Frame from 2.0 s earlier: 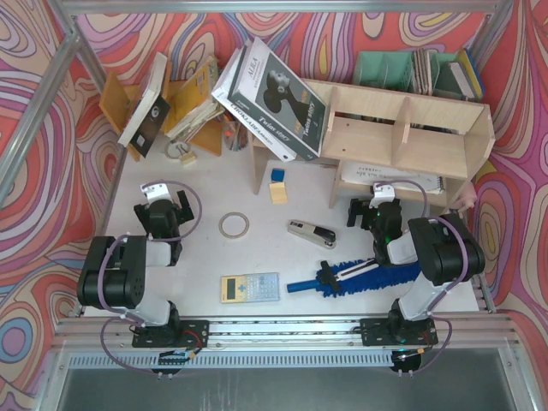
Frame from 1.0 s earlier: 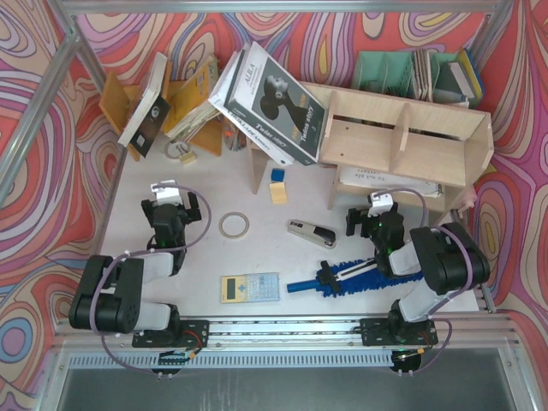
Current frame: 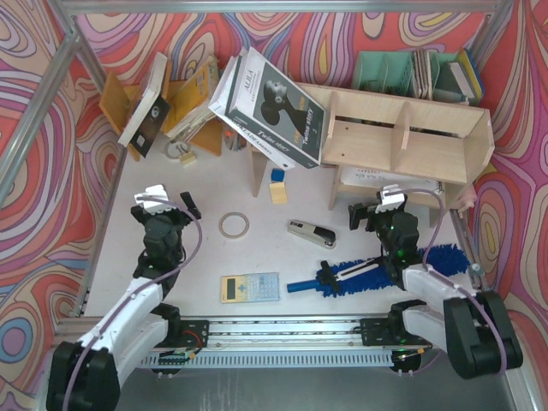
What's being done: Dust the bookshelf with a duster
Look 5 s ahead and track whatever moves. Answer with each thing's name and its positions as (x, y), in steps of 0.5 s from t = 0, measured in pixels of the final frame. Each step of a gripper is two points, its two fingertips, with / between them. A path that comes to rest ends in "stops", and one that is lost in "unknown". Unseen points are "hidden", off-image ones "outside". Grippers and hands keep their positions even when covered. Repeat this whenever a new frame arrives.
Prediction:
robot's left gripper: (157, 203)/(188, 195) (161, 211)/(187, 197) (161, 214)/(186, 198) (166, 221)/(188, 201) (173, 227)/(196, 208) (175, 235)/(200, 220) stops
robot's right gripper: (350, 205)/(378, 199) (344, 211)/(369, 207) (346, 216)/(368, 218) (334, 230)/(358, 232) (312, 267)/(335, 262) (315, 275)/(337, 268) (315, 275)/(333, 269) (315, 278)/(333, 272) (317, 279)/(332, 273) (314, 274)/(327, 269) (311, 275)/(327, 269)

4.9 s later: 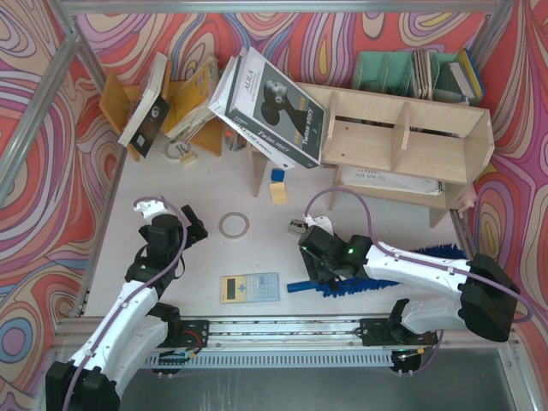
black T-shaped clip: (328, 277) (326, 276) (324, 275) (308, 263) (289, 249) stops
robot's right gripper: (312, 275)/(327, 269) (312, 277)/(326, 271) (315, 272)/(320, 270) (309, 261)/(310, 261) (287, 242)/(288, 241) (278, 237)/(283, 235) (280, 236)/(292, 233) (326, 247)/(338, 250) (348, 261)/(357, 266) (352, 264)/(362, 271) (350, 263)/(362, 272)

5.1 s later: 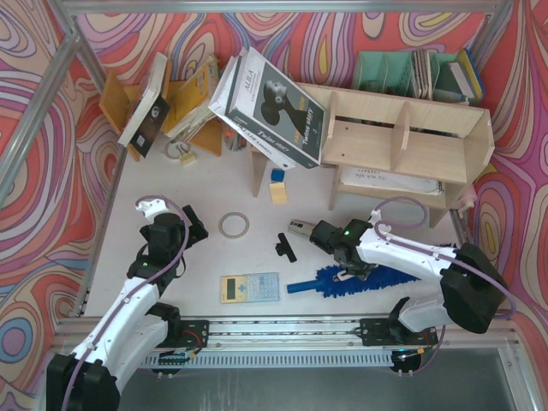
white and black utility knife: (357, 271) (357, 268) (359, 266) (357, 255) (349, 244) stops
robot's left gripper: (174, 235)/(200, 223) (174, 236)/(200, 223) (174, 236)/(200, 223) (174, 236)/(200, 223) (174, 236)/(200, 223) (174, 236)/(200, 223) (174, 235)/(201, 223) (198, 210)/(225, 202) (224, 215)/(253, 215) (229, 217)/(259, 219) (239, 217)/(269, 221)
robot's right gripper: (350, 263)/(362, 272) (352, 266)/(362, 272) (353, 266)/(360, 271) (353, 252)/(359, 258) (345, 239)/(351, 245) (345, 242)/(351, 248) (343, 238)/(355, 250) (340, 230)/(359, 245) (357, 254)/(376, 273) (360, 270)/(377, 289) (357, 267)/(373, 287)

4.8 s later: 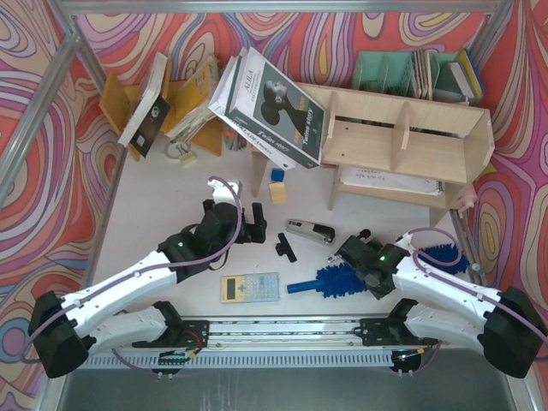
blue microfiber duster: (382, 271) (383, 273) (382, 268) (384, 265) (385, 253) (385, 244) (385, 242) (385, 243) (379, 245) (379, 243) (386, 225)
robot's left gripper: (235, 219)/(265, 222) (244, 218)/(274, 223) (255, 220)/(284, 229) (272, 224)/(300, 237) (297, 239)/(320, 258) (308, 256)/(325, 276) (313, 264)/(320, 273) (319, 269)/(323, 276) (318, 269)/(322, 277) (312, 268)/(317, 276) (313, 270)/(317, 279)
robot's right gripper: (356, 265)/(372, 285) (358, 269)/(371, 285) (364, 271)/(368, 277) (370, 271)/(371, 272) (371, 257)/(371, 257) (370, 249)/(370, 250) (370, 246)/(370, 246) (372, 244)/(374, 247) (381, 225)/(390, 245) (379, 232)/(390, 253) (380, 205)/(395, 227)

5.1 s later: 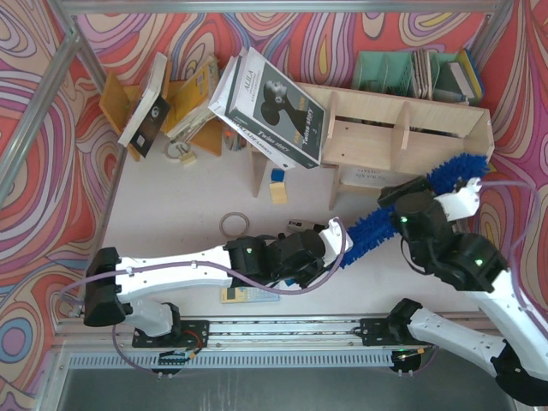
blue microfiber duster: (389, 219) (406, 184) (386, 164) (367, 123) (316, 104) (284, 96) (280, 94) (296, 94) (270, 92) (270, 89) (297, 115)
robot's left gripper: (318, 265)/(322, 274) (329, 246)/(334, 254) (315, 229)/(322, 236) (305, 215)/(314, 220) (283, 203)/(292, 206) (263, 197)/(272, 199) (257, 189)/(266, 191) (266, 188)/(275, 190) (259, 179)/(268, 180) (276, 183)/(285, 182) (294, 195)/(303, 195)
robot's right gripper: (386, 191)/(402, 212) (407, 147)/(432, 162) (406, 147)/(434, 157) (402, 153)/(430, 164) (392, 153)/(421, 164) (380, 154)/(409, 165) (377, 156)/(406, 166) (375, 158)/(405, 168) (373, 160)/(402, 170) stops

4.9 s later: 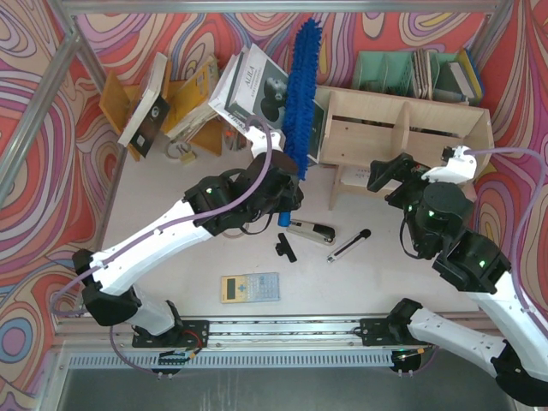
blue microfiber duster: (299, 116) (286, 107) (301, 118) (309, 124) (275, 98) (236, 76) (210, 82) (215, 78) (209, 74) (216, 82) (227, 94)
robot's left gripper: (292, 195)/(302, 194) (283, 188)/(292, 187) (295, 197)/(305, 196) (300, 199)/(310, 199) (272, 186)/(282, 185) (241, 172)/(251, 172) (223, 179)/(232, 178) (239, 171)/(248, 169) (233, 166)/(242, 163) (214, 174)/(223, 172) (236, 189)/(245, 191)
robot's right gripper: (376, 163)/(404, 174) (376, 163)/(404, 174) (375, 163)/(403, 174) (375, 164)/(403, 175) (374, 165)/(403, 176) (373, 166)/(401, 177) (369, 166)/(398, 177) (368, 166)/(396, 177) stops

